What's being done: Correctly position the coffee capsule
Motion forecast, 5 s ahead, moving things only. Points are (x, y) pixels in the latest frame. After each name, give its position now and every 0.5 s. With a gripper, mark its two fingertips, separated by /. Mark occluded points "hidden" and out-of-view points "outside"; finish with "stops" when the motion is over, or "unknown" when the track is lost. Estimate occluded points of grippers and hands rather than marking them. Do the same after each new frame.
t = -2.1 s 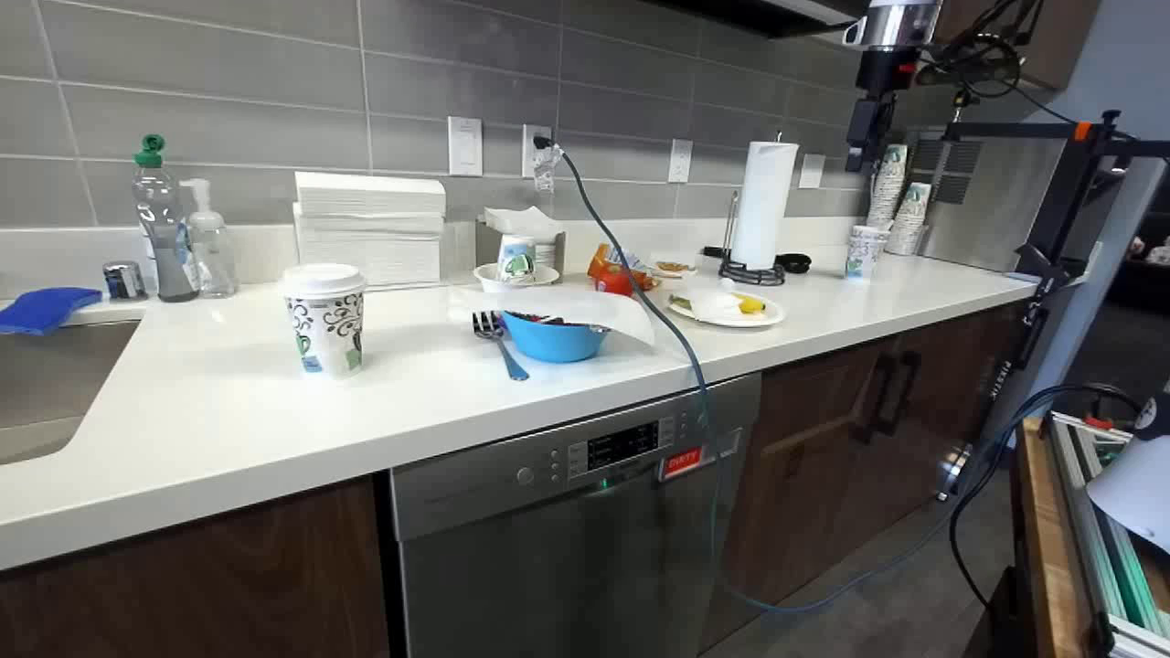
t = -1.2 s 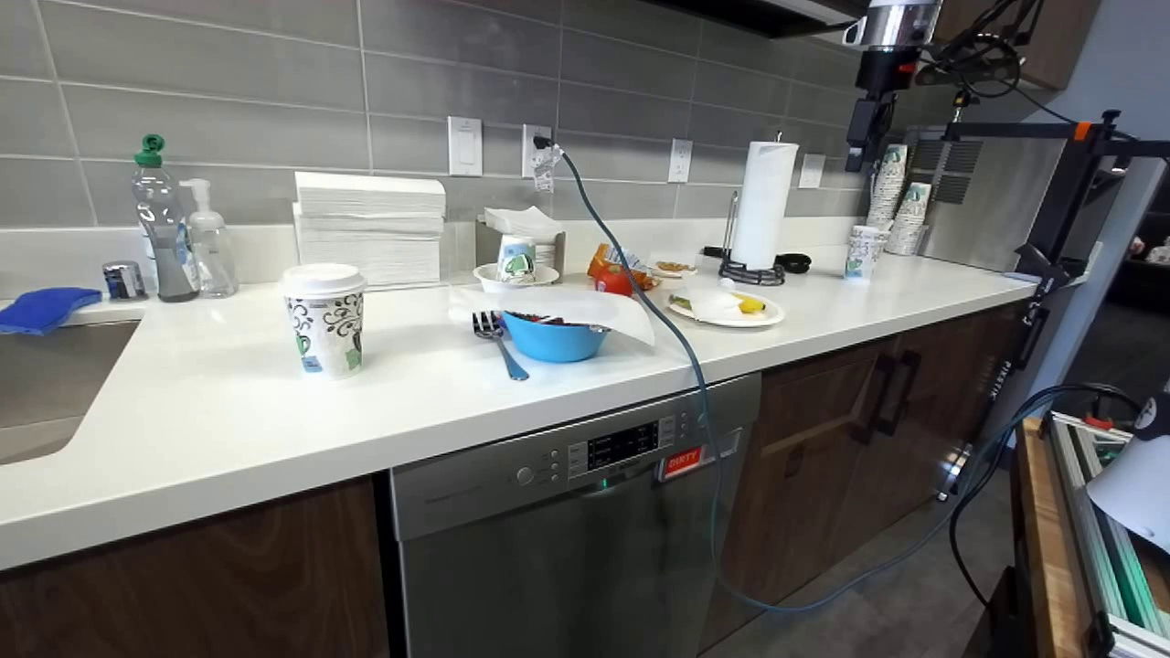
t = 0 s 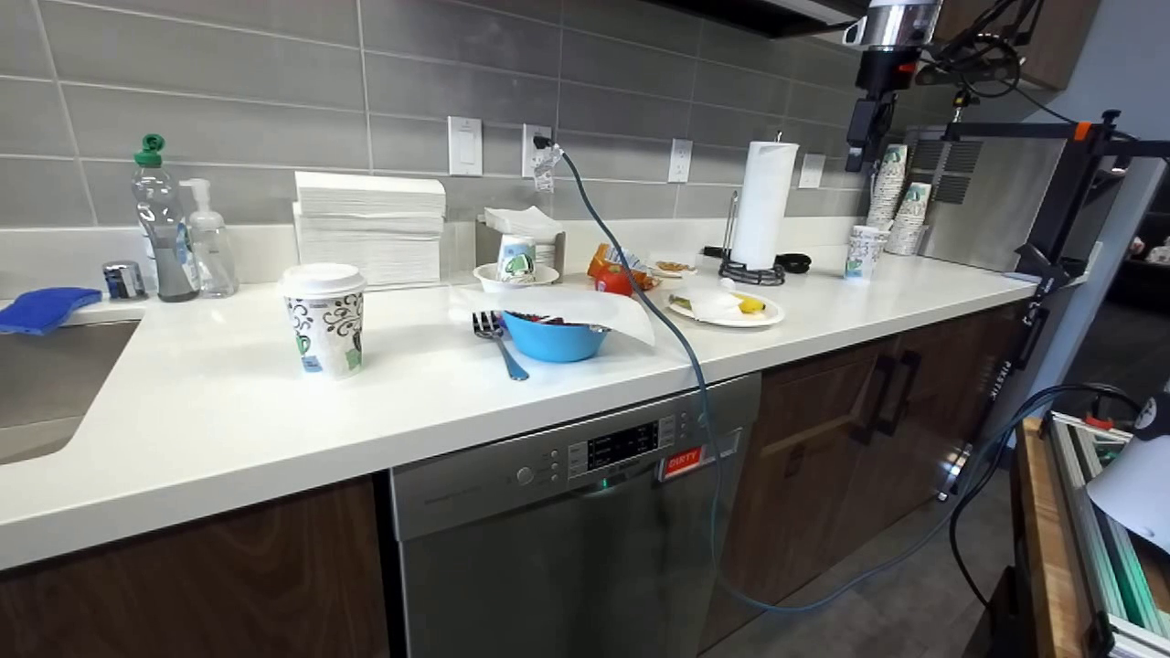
gripper: (867, 162)/(854, 172) (867, 162)/(854, 172) (830, 175)/(813, 187) (787, 207)/(767, 220) (762, 245)/(740, 259) (758, 249)/(735, 263) (746, 261)/(727, 274) (739, 273)/(733, 277) (738, 273)/(731, 278) (732, 271)/(726, 276) (739, 277)/(735, 282)

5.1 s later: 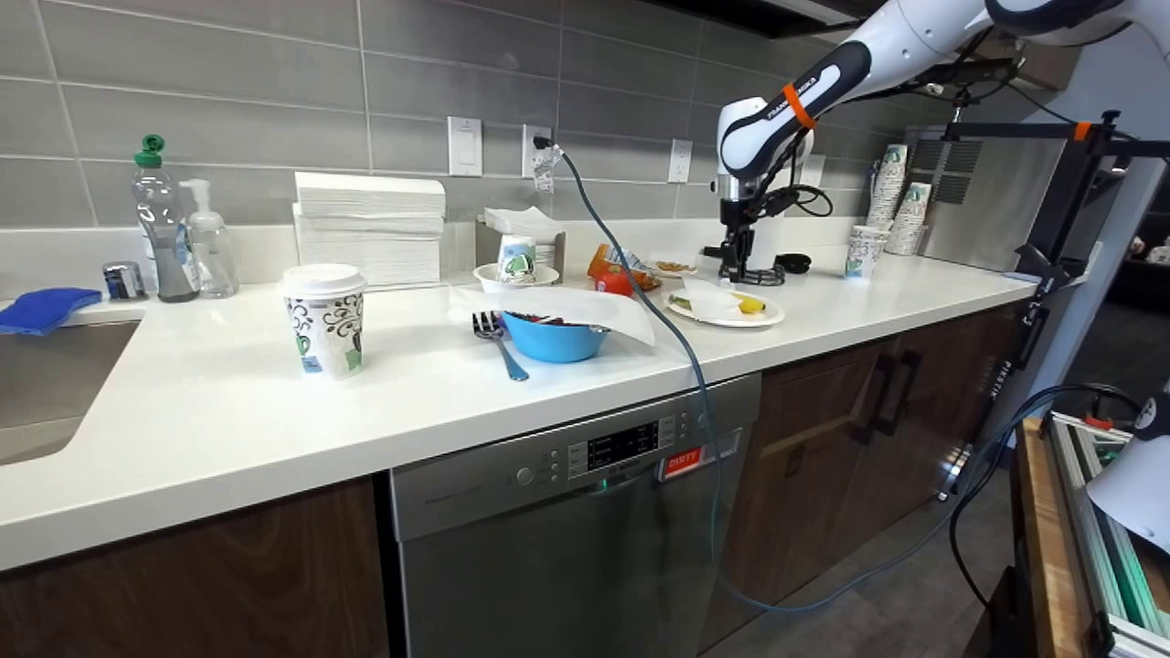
small white coffee capsule: (728, 285) (728, 285) (726, 283) (718, 267) (703, 246) (694, 225) (707, 208) (748, 224) (789, 240) (826, 254) hidden
gripper: (740, 278)/(735, 283) (737, 278)/(733, 282) (730, 279)/(728, 281) (725, 278)/(725, 278) (700, 246)/(700, 246) (700, 219)/(700, 219) (713, 203)/(713, 203) (730, 238)/(730, 238) (792, 234)/(791, 234) (835, 248)/(834, 249) (819, 258)/(819, 258)

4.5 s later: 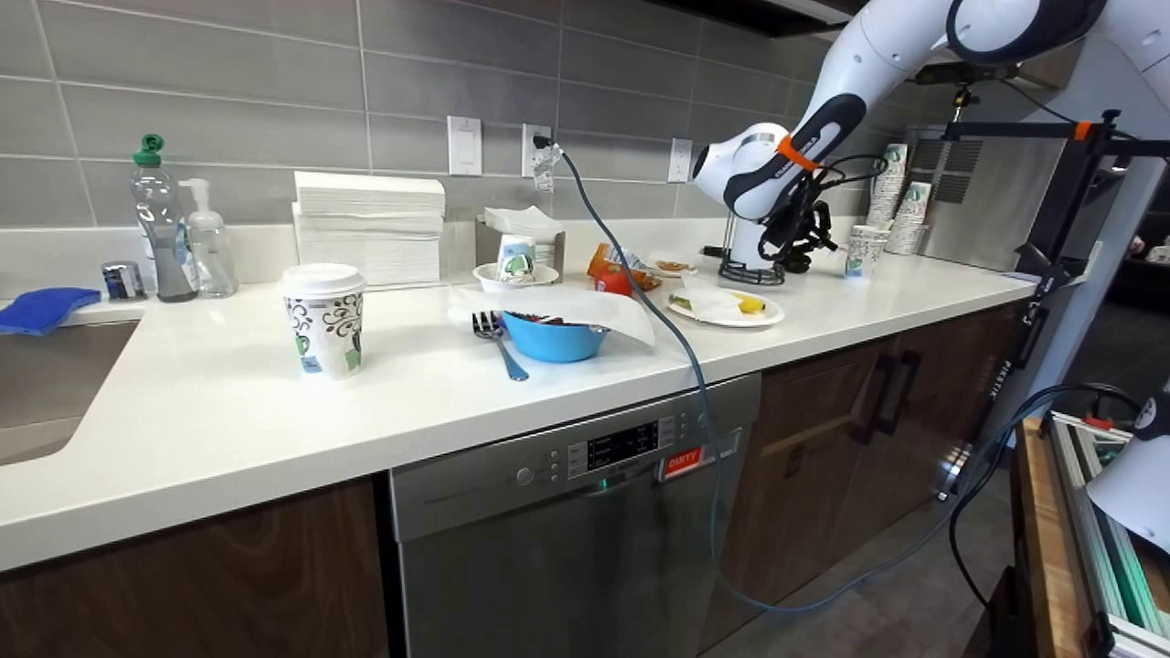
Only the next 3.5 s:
small white coffee capsule: (826, 254) hidden hidden hidden (806, 285) stops
gripper: (834, 247)/(833, 247) (821, 256)/(821, 257) (805, 273)/(805, 273) (802, 278)/(801, 278) (796, 272)/(791, 287) (784, 252)/(769, 281) (817, 208)/(791, 226) (856, 196)/(838, 205)

